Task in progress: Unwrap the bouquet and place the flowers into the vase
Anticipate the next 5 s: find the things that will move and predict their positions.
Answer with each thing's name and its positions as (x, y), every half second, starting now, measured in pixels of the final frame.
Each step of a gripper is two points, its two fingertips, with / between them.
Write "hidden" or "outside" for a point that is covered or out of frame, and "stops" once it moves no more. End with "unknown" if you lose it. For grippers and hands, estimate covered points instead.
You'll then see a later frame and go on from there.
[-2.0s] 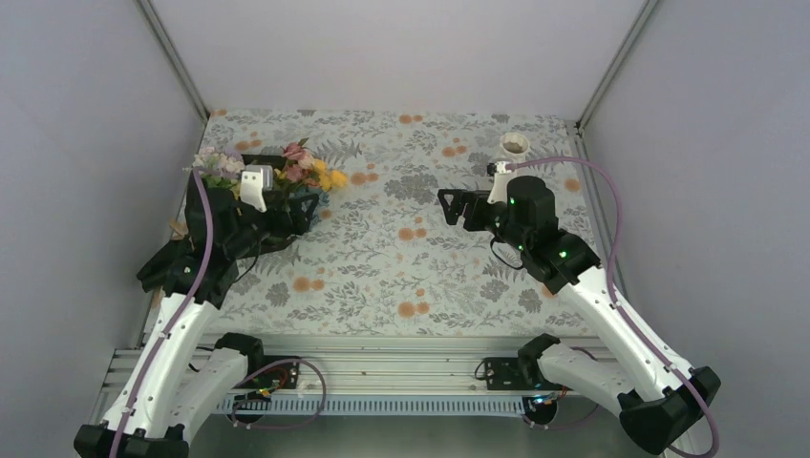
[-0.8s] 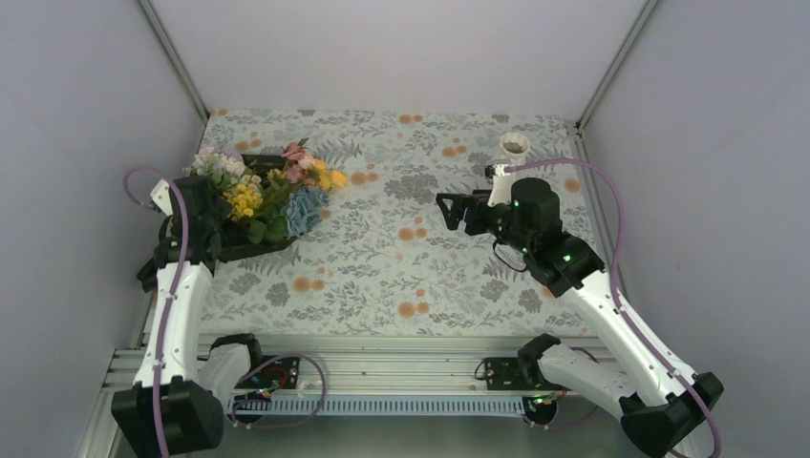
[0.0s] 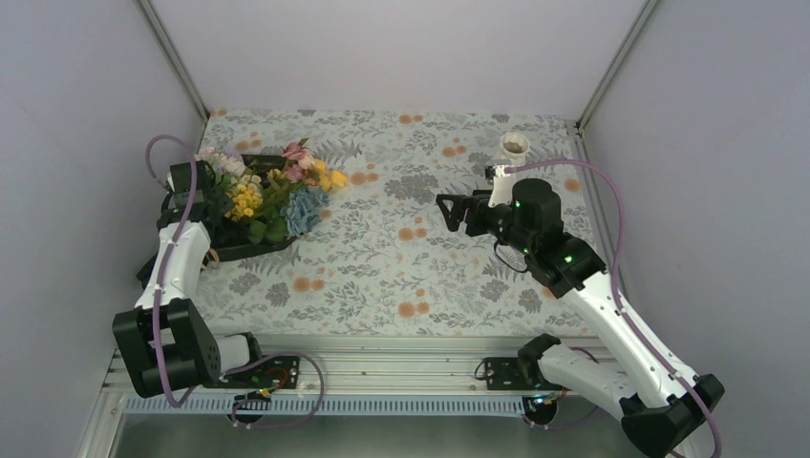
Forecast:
bunch of colorful flowers: (262, 200) (280, 195) (314, 187) (341, 181) (345, 180) (342, 180) (345, 179) (351, 177) stops
black wrapping paper: (223, 230) (243, 229) (280, 226) (315, 225) (323, 225) (323, 225) (328, 225) (341, 224) stops
tan ribbon: (195, 248) (219, 248) (263, 247) (304, 247) (313, 247) (313, 247) (322, 246) (341, 244) stops
robot's left gripper: (200, 210)/(216, 197) (225, 201)/(225, 201) (281, 195)/(281, 194) (329, 192)/(336, 187) (306, 193)/(336, 183) (277, 225)/(307, 213) (298, 240)/(325, 232) (328, 238)/(350, 233) (308, 214)/(340, 210) (286, 201)/(324, 204) (281, 203)/(320, 209)
robot's right gripper: (439, 197)/(474, 192) (445, 197)/(480, 190) (445, 197)/(480, 190) (446, 198)/(482, 191) (431, 207)/(460, 199) (405, 222)/(430, 216) (393, 230)/(417, 222) (388, 234)/(409, 226) (376, 244)/(387, 238) (374, 262)/(384, 255) (369, 276)/(379, 269)

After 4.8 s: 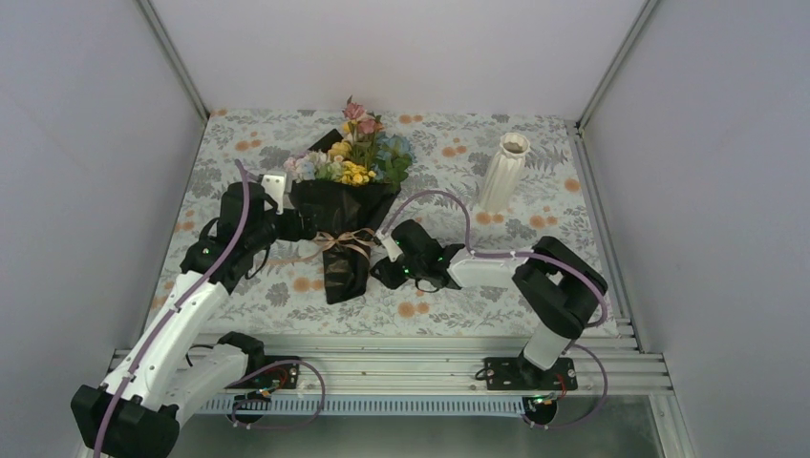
black wrapping paper: (344, 224) (344, 224) (346, 224) (349, 225) (352, 226) (361, 229) (367, 232) stops
tan ribbon: (343, 243) (343, 243) (344, 243) (346, 243) (348, 244) (355, 247) (361, 249) (364, 249) (366, 246) (376, 238) (383, 238)
robot's left gripper: (282, 203)/(321, 208) (280, 203)/(320, 209) (280, 204)/(320, 209) (310, 220)/(328, 221) (330, 246)/(338, 245) (332, 247)/(341, 246) (350, 229)/(358, 230) (362, 231)/(371, 233) stops
robot's right gripper: (371, 273)/(381, 266) (364, 273)/(373, 267) (369, 263)/(370, 263) (367, 245)/(367, 245) (358, 231)/(359, 230) (359, 220)/(359, 220) (374, 239)/(374, 238) (374, 243)/(374, 243) (377, 234)/(377, 234) (410, 198)/(411, 198) (440, 187)/(441, 187)

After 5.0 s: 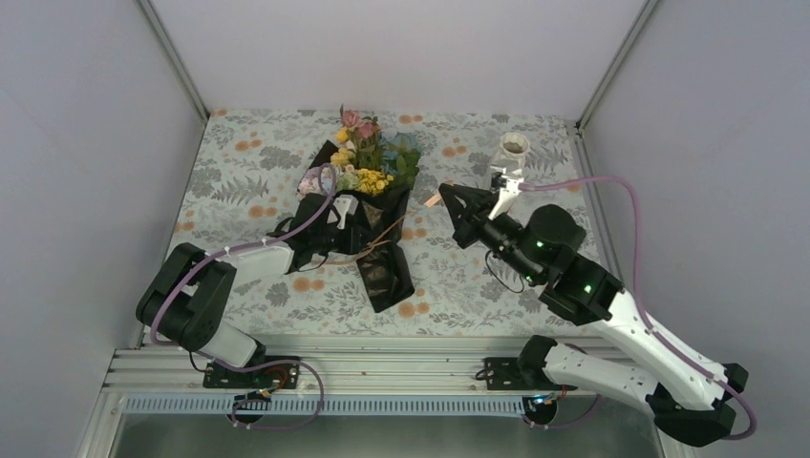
tan ribbon: (383, 238) (389, 239) (375, 252) (358, 252) (351, 263) (354, 273) (354, 275) (354, 275) (354, 275) (354, 275) (351, 269)
robot's left gripper: (363, 235)/(372, 236) (362, 233)/(373, 235) (343, 210)/(362, 213) (288, 197)/(325, 199) (263, 201)/(305, 201) (264, 202)/(307, 205) stops
robot's right gripper: (442, 186)/(443, 186) (441, 194)/(441, 194) (376, 228)/(376, 227) (327, 230)/(327, 229) (324, 240)/(325, 236) (357, 239)/(364, 228) (381, 238)/(387, 227) (393, 250)/(395, 240) (387, 246)/(389, 235) (386, 248)/(387, 240) (382, 228)/(383, 226)

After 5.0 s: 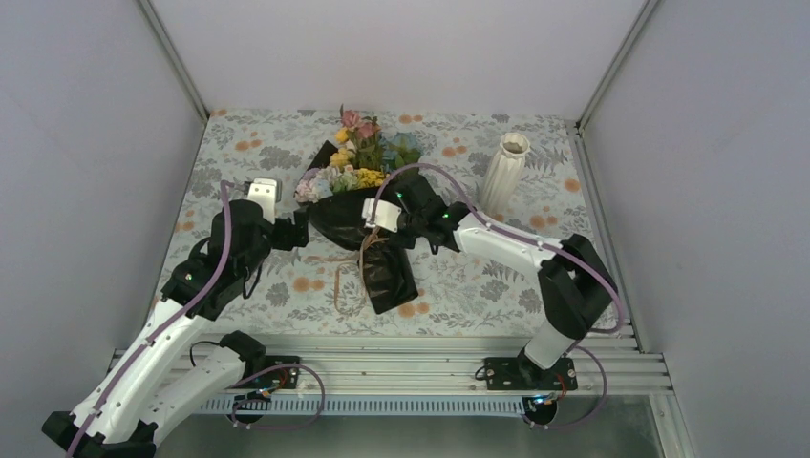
tan ribbon: (351, 268) (348, 263) (344, 267) (344, 267) (346, 264) (351, 257) (358, 242) (407, 196) (465, 186) (513, 206) (531, 223)
robot's right gripper: (381, 225)/(382, 224) (361, 237)/(362, 236) (369, 253)/(371, 240) (383, 255)/(384, 242) (390, 243)/(391, 240) (390, 231)/(390, 231) (391, 191)/(391, 191) (443, 117)/(444, 116) (544, 63)/(546, 63) (648, 44)/(649, 44) (693, 56)/(695, 57)

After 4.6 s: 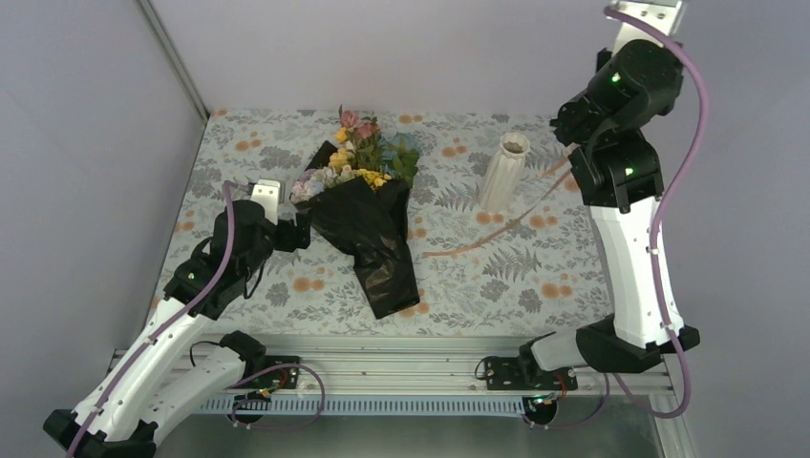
tan ribbon: (527, 213) (532, 227) (538, 241) stops
robot's left gripper: (268, 204)/(311, 211) (268, 204)/(310, 211) (274, 205)/(316, 212) (275, 205)/(317, 212) (276, 206)/(317, 213) (280, 207)/(320, 213) (290, 210)/(328, 214) (286, 205)/(324, 209) (286, 194)/(323, 198) (296, 206)/(329, 210) (298, 211)/(316, 213)
robot's right gripper: (679, 48)/(680, 48) (648, 74)/(649, 74) (567, 158)/(568, 158) (551, 206)/(552, 207) (521, 199)/(545, 211) (449, 201)/(472, 200) (388, 240)/(406, 232) (363, 257)/(377, 245) (336, 267)/(347, 251) (358, 233)/(375, 221) (392, 234)/(411, 228)

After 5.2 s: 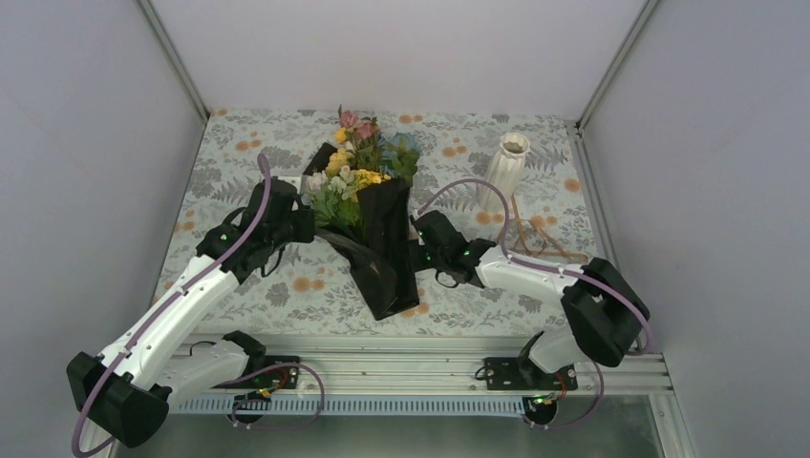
bunch of colorful flowers: (365, 181) (365, 181) (365, 181) (365, 181) (365, 181) (365, 181) (358, 174) (350, 167) (342, 162) stops
black wrapping paper: (371, 239) (371, 239) (371, 239) (370, 239) (370, 239) (370, 239) (362, 230) (350, 223) (337, 218) (321, 217) (315, 219)
robot's left gripper: (299, 212)/(312, 213) (303, 211)/(306, 212) (299, 208)/(308, 209) (268, 192)/(302, 187) (274, 217)/(299, 200) (299, 224)/(309, 217) (293, 215)/(293, 215) (260, 189)/(260, 189) (243, 195)/(257, 186) (226, 183)/(263, 165) (288, 202)/(320, 195)
robot's right gripper: (401, 250)/(419, 245) (406, 254)/(413, 253) (406, 254)/(406, 253) (404, 254)/(405, 254) (404, 254)/(405, 254) (404, 254)/(405, 254) (402, 250)/(403, 250) (385, 221)/(386, 221) (383, 220)/(392, 219) (391, 215)/(406, 213) (390, 225)/(404, 222)

